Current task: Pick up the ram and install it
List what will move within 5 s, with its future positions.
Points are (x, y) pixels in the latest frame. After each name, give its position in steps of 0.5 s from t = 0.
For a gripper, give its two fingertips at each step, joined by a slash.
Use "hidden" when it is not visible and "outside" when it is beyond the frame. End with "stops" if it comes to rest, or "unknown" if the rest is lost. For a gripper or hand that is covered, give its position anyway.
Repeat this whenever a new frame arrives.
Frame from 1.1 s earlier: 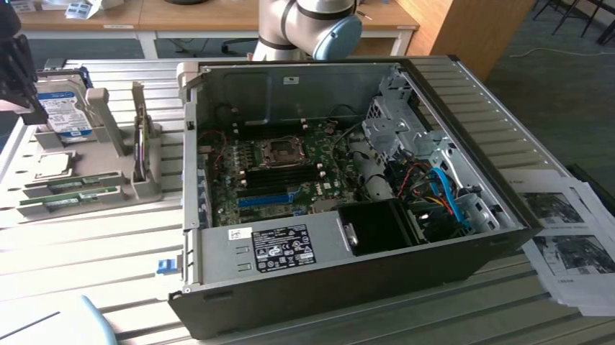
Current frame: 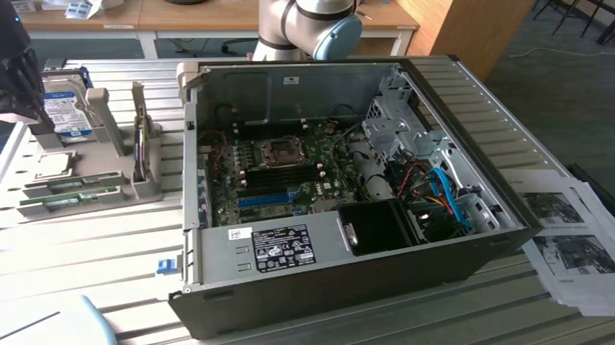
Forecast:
black robot gripper: (42, 134)/(46, 127) (44, 137)/(48, 129) (46, 140)/(50, 132) (48, 143)/(52, 135) (49, 145)/(53, 137) (49, 145)/(53, 137) (50, 146)/(53, 138) (50, 148)/(54, 140) (51, 150)/(54, 142) (52, 152)/(56, 144) (54, 156)/(58, 149)

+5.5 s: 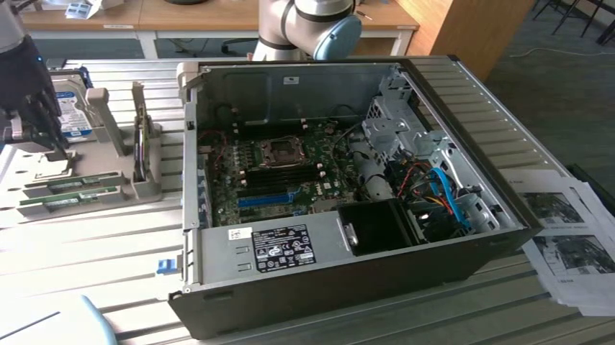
black robot gripper: (58, 160)/(61, 152) (61, 164)/(64, 157) (63, 168)/(66, 161) (66, 172)/(69, 164) (66, 174)/(69, 166) (65, 175)/(68, 167) (64, 178)/(67, 170) (63, 180)/(66, 172) (63, 182)/(66, 174) (65, 184)/(68, 177) (67, 187)/(69, 180)

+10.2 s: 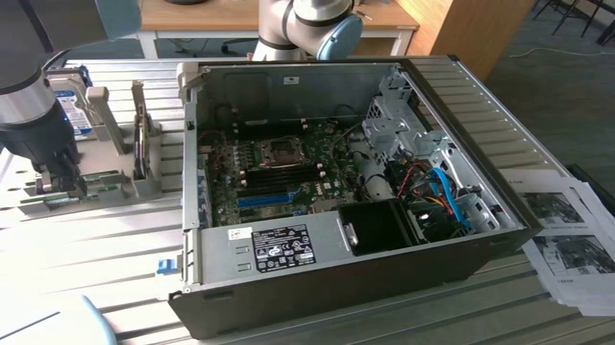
green RAM stick: (71, 197) (71, 197) (71, 197) (70, 196) (69, 193) (67, 191) (66, 189) (64, 186) (62, 183) (59, 181) (55, 178)
black robot gripper: (78, 196)/(79, 194) (78, 196)/(79, 194) (77, 196)/(78, 193) (76, 195)/(77, 192) (74, 192)/(75, 189) (73, 190)/(73, 187) (71, 188)/(72, 185) (68, 185)/(69, 182) (66, 182)/(67, 179) (64, 179)/(65, 176) (61, 175)/(62, 172)

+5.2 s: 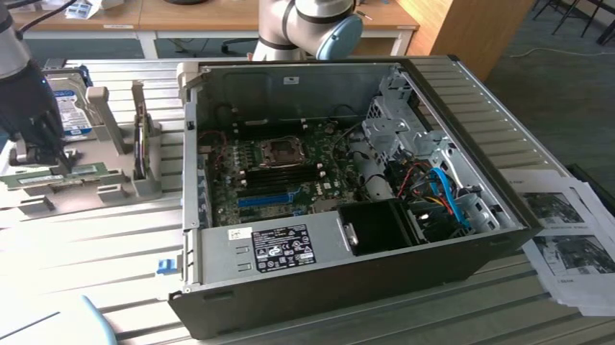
green RAM stick: (54, 176) (51, 172) (47, 168) (45, 164) (42, 160) (39, 156) (37, 152) (34, 148) (31, 144) (28, 140) (25, 136)
black robot gripper: (61, 173)/(62, 171) (57, 169)/(58, 167) (54, 165)/(55, 163) (51, 162)/(52, 159) (48, 158)/(49, 155) (45, 154)/(46, 151) (42, 151)/(44, 148) (38, 146)/(40, 143) (35, 142)/(37, 139) (31, 137)/(33, 135) (28, 133)/(30, 130)

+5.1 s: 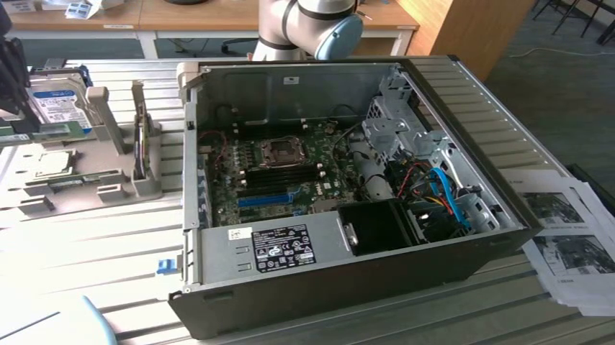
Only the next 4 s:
green RAM stick: (24, 135) (21, 130) (18, 126) (14, 121) (11, 116) (7, 113) stops
black robot gripper: (27, 132)/(29, 129) (23, 127)/(25, 125) (18, 123)/(20, 120) (13, 118)/(15, 115) (9, 114)/(11, 111) (5, 110)/(6, 107) (3, 107)/(5, 105) stops

